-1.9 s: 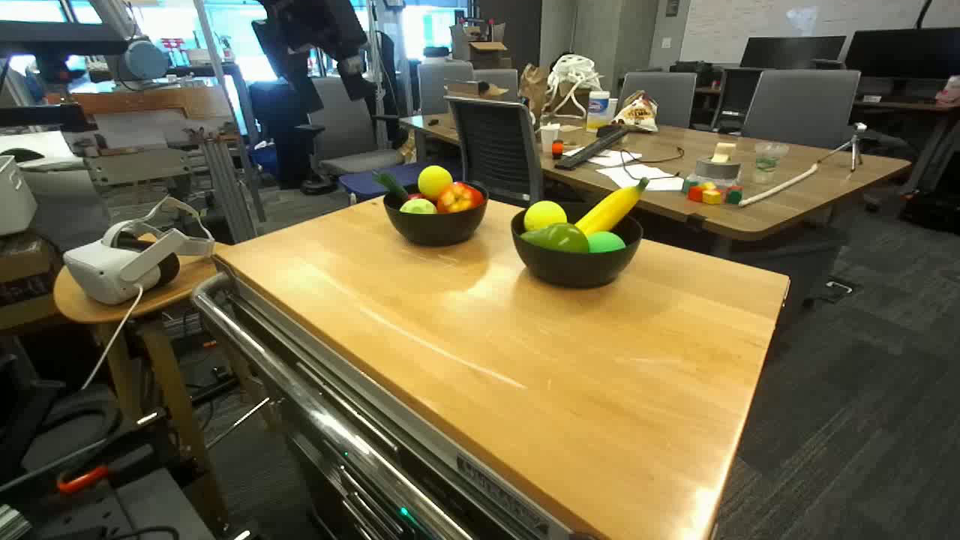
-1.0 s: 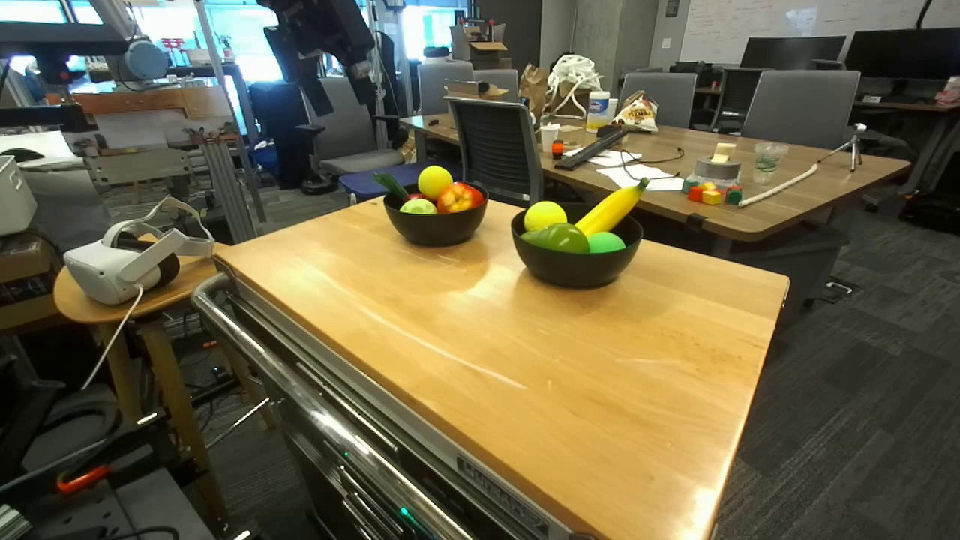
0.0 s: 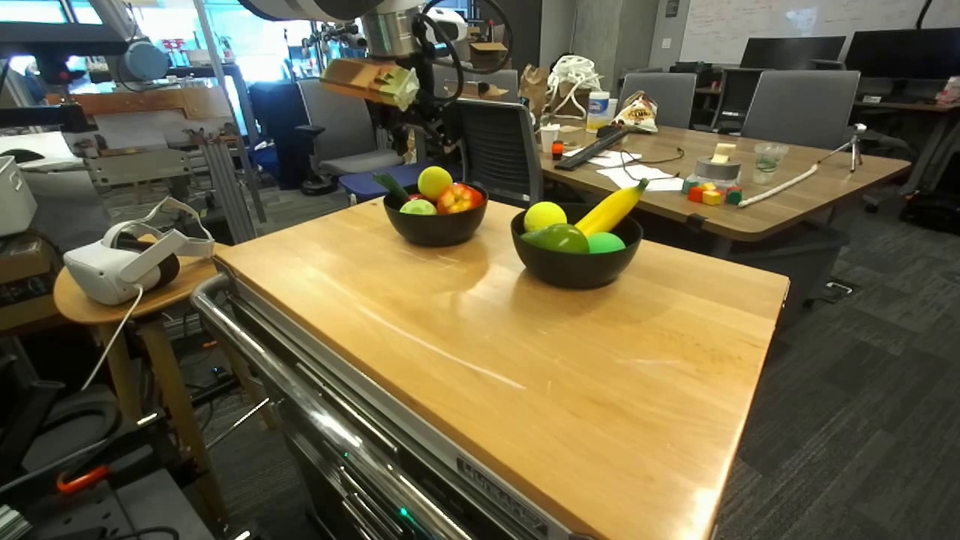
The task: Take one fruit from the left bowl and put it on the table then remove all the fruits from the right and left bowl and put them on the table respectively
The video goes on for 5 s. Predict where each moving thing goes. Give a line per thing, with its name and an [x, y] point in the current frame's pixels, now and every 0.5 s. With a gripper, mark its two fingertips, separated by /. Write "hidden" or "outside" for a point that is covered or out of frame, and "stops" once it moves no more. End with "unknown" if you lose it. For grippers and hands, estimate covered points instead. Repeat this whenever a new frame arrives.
yellow lemon: [435, 183] [435, 183] [435, 183] [432, 183] [432, 182] [424, 170] [403, 151] [414, 242] [433, 253] [451, 264] [466, 271]
gripper: [447, 165]/[405, 156] [437, 179]/[397, 169] [438, 182]/[398, 173] [442, 186]/[404, 178] [438, 194]/[418, 189] [429, 177]/[410, 175] [403, 153]/[384, 153] [408, 256]/[397, 248] [438, 219]/[416, 210] [533, 53]/[493, 68] [576, 80]/[533, 87]

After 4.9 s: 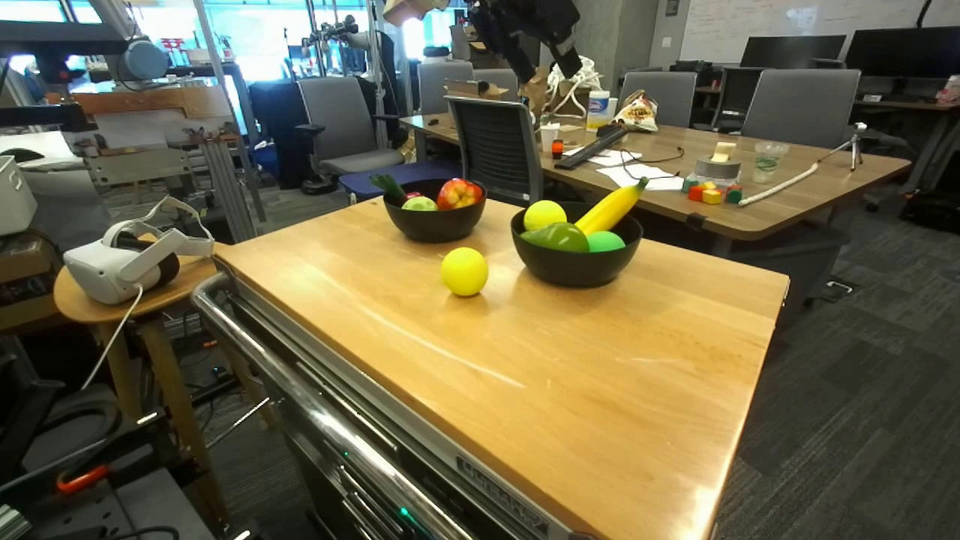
yellow lemon: [546, 222] [546, 222] [546, 222] [552, 224] [559, 226] [569, 245] stops
round green lime: [603, 252] [603, 252] [603, 252] [612, 251] [622, 251] stops
dark green avocado: [558, 243] [558, 243] [558, 243] [582, 251] [609, 260] [621, 267] stops
black bowl: [576, 246] [576, 246] [576, 246] [589, 250] [603, 255] stops
gripper: [574, 73]/[531, 81] [606, 111]/[564, 110] [640, 189]/[606, 171] [646, 227]/[622, 210] [643, 224]/[633, 217] [648, 198]/[645, 197] [668, 147]/[661, 144] [598, 173]/[569, 157] [587, 170]/[544, 152] [615, 202]/[566, 188] [615, 218]/[580, 207]

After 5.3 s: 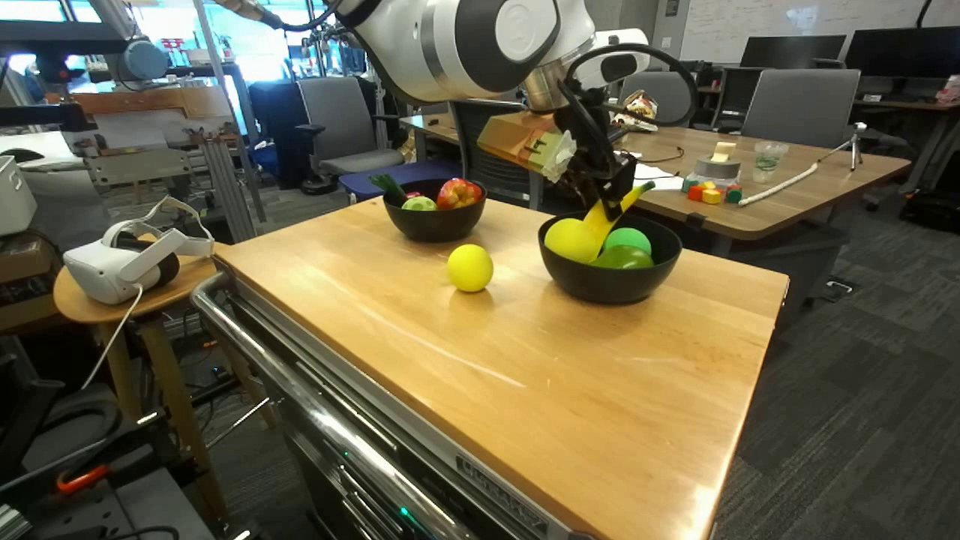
yellow lemon: [470, 268] [470, 268] [470, 268] [470, 268] [470, 268] [470, 268] [471, 267] [480, 255] [489, 242] [497, 230] [505, 224]
yellow banana: [602, 220] [608, 212] [630, 159] [648, 105] [590, 164] [520, 220] [481, 272] [492, 289] [503, 305] [510, 316] [510, 316]
gripper: [614, 218]/[594, 211] [620, 217]/[602, 209] [654, 140]/[633, 134] [678, 76]/[660, 70] [614, 151]/[615, 136] [537, 217]/[553, 197] [499, 270]/[518, 249] [495, 283]/[526, 248] [540, 182]/[558, 137] [539, 145]/[535, 113] [527, 176]/[523, 148]

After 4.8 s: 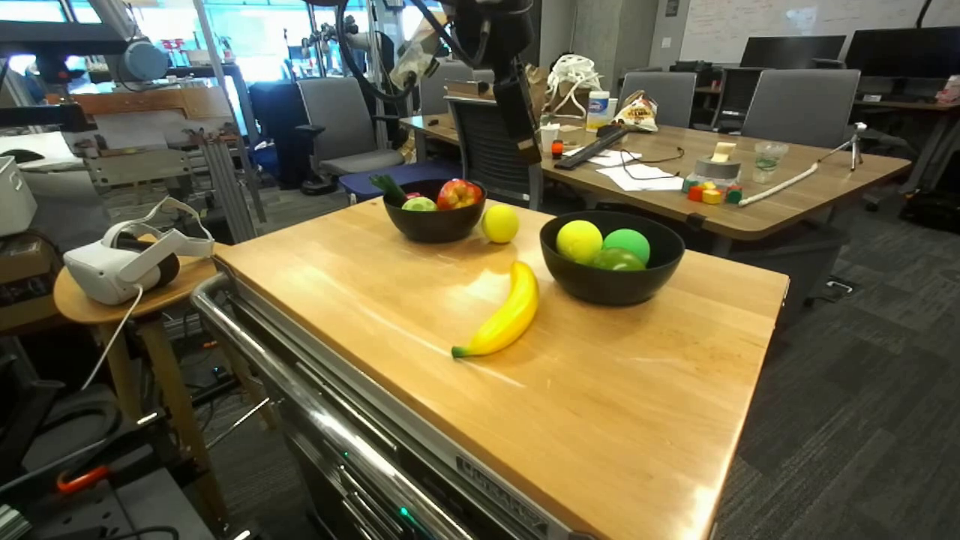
yellow lemon: [579, 241] [579, 241] [579, 241] [579, 241] [579, 241] [579, 241] [579, 241] [585, 248] [598, 248] [600, 211] [526, 168]
round green lime: [626, 251] [626, 251] [626, 251] [626, 251] [626, 251] [626, 251] [626, 251] [630, 251] [642, 253] [640, 256] [602, 256]
dark green avocado: [612, 268] [612, 268] [612, 268] [612, 268] [612, 268] [612, 268] [612, 268] [627, 270] [641, 273] stops
black bowl: [612, 258] [612, 258] [612, 258] [612, 258] [612, 258] [612, 258] [612, 258] [618, 260] [626, 262] [636, 264] [636, 264]
gripper: [535, 163]/[530, 133] [538, 189]/[534, 161] [536, 204]/[530, 176] [552, 209]/[547, 178] [573, 224]/[570, 192] [577, 251]/[576, 216] [572, 254]/[580, 217] [575, 270]/[583, 240] [590, 271]/[596, 248] [610, 221]/[617, 199] [520, 172]/[530, 156]

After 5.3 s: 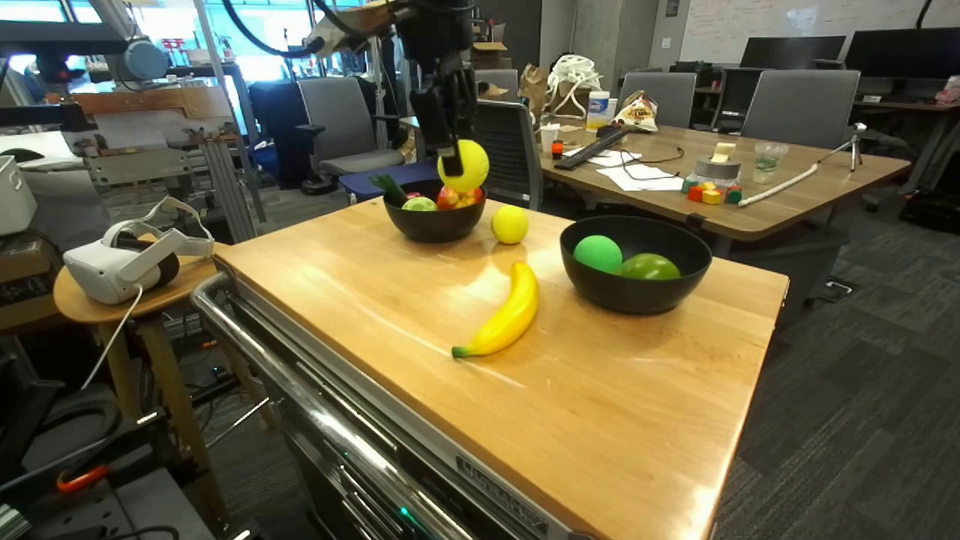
yellow lemon: [463, 165] [359, 194] [312, 231] [304, 240] [303, 244] [313, 238] stops
gripper: [458, 175]/[470, 160] [352, 204]/[364, 190] [304, 240]/[313, 225] [295, 257]/[302, 237] [359, 201]/[350, 183] [462, 161]/[455, 128] [465, 175]/[454, 147] [576, 192]/[558, 168] [636, 215]/[631, 191] [630, 240]/[638, 213] [609, 265]/[622, 243]

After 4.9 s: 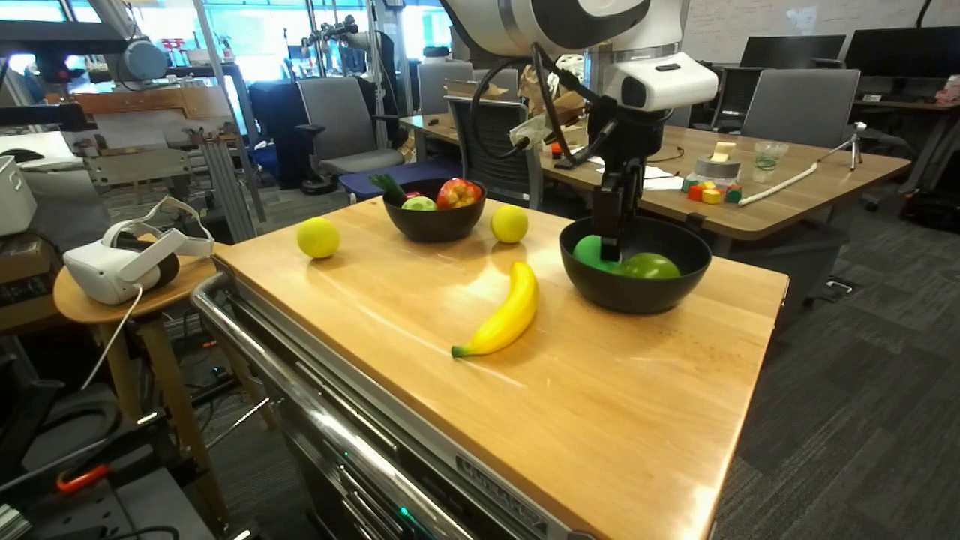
round green lime: [597, 256] [596, 258] [587, 217] [544, 207] [481, 231] [430, 255] [430, 278] [429, 299] stops
gripper: [613, 262]/[624, 240] [596, 275]/[612, 255] [605, 252]/[616, 237] [521, 147]/[527, 139] [438, 196]/[446, 188] [437, 266]/[444, 251] [455, 255]/[468, 228] [567, 173]/[562, 147] [641, 214]/[629, 185] [663, 269]/[654, 235] [641, 292]/[637, 258]

